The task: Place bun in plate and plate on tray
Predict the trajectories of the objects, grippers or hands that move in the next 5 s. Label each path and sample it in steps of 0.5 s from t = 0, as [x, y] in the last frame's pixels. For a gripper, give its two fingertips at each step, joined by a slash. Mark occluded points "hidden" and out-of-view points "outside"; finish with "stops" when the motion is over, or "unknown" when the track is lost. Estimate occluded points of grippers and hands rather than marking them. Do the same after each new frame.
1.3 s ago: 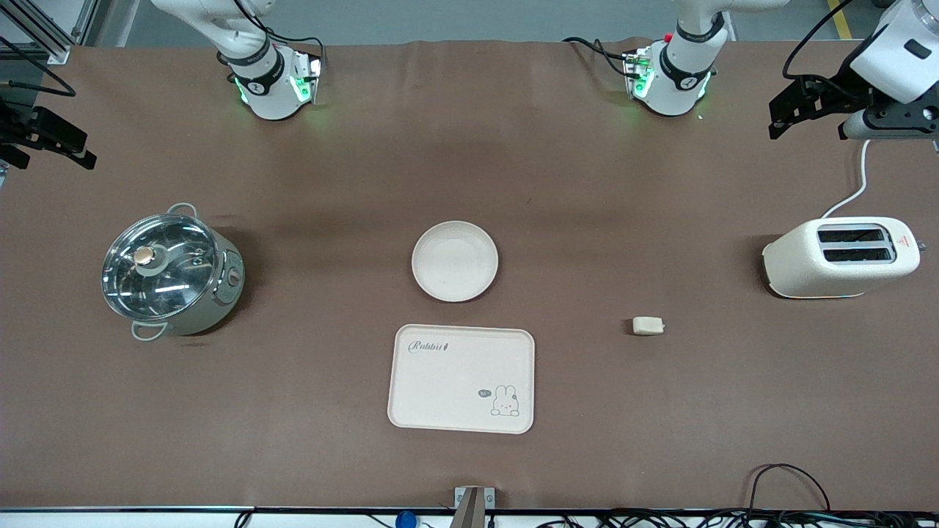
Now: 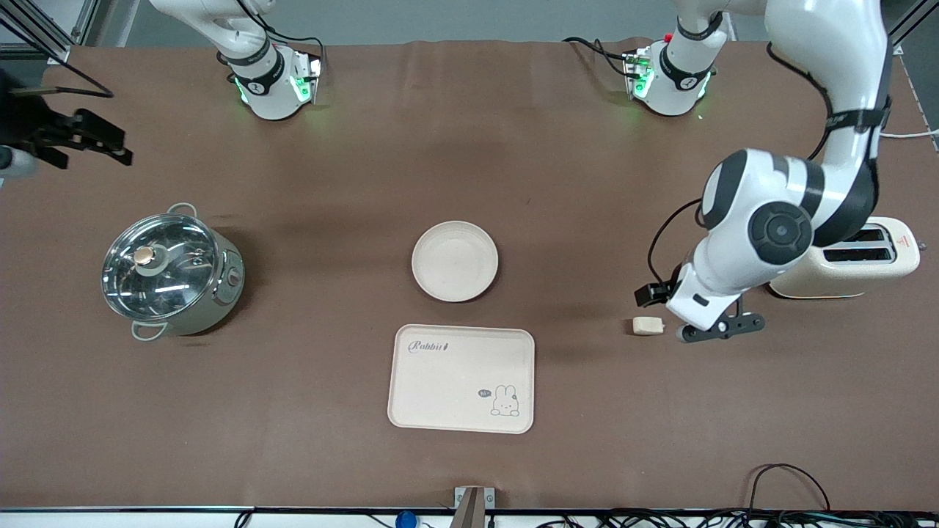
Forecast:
small cream bun: [647, 326] [647, 326] hidden [647, 326] [577, 311] [538, 304] hidden hidden [437, 256] [443, 282] [448, 313]
round cream plate: [455, 261] [455, 261] [455, 261] [455, 261] [455, 261] [454, 267] [453, 274] [451, 276] [446, 282] [448, 312] [451, 343]
robot's left gripper: [646, 303]/[691, 295] [633, 318]/[673, 310] [630, 326]/[666, 319] [638, 328]/[654, 324] [586, 325]/[599, 320] [489, 284]/[503, 277] [446, 263]/[465, 252] [443, 291]/[475, 269] [579, 313]/[620, 289] [730, 256]/[787, 244] [780, 150]/[847, 145]
robot's right gripper: [74, 165]/[132, 161] [189, 220]/[232, 219] [317, 250]/[354, 251] [377, 249]/[412, 251] [394, 261]/[423, 263] [410, 270]/[418, 270] [414, 271]/[416, 271] [414, 274]/[416, 274] [403, 275]/[405, 276] [406, 303]/[408, 303] [408, 354]/[410, 355]

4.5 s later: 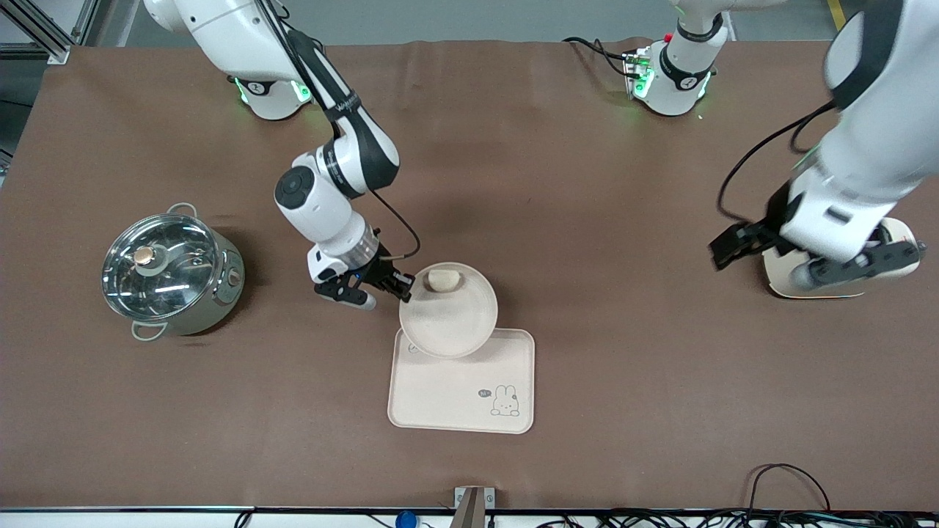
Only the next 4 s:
small cream bun: [443, 280] [448, 311] [452, 342] stops
round cream plate: [448, 309] [451, 341] [454, 372] stops
robot's left gripper: [721, 262]/[777, 250] [782, 156]/[849, 151] [757, 120]/[821, 117] [776, 125]/[839, 122] [778, 132]/[842, 129] [779, 144]/[843, 141] stops
robot's right gripper: [405, 299]/[407, 300] [408, 352]/[410, 352] [414, 364]/[415, 364] [406, 363]/[422, 369] [399, 355]/[430, 367] [366, 313]/[401, 327] [244, 292]/[287, 305] [115, 222]/[168, 229] [8, 161]/[72, 162]

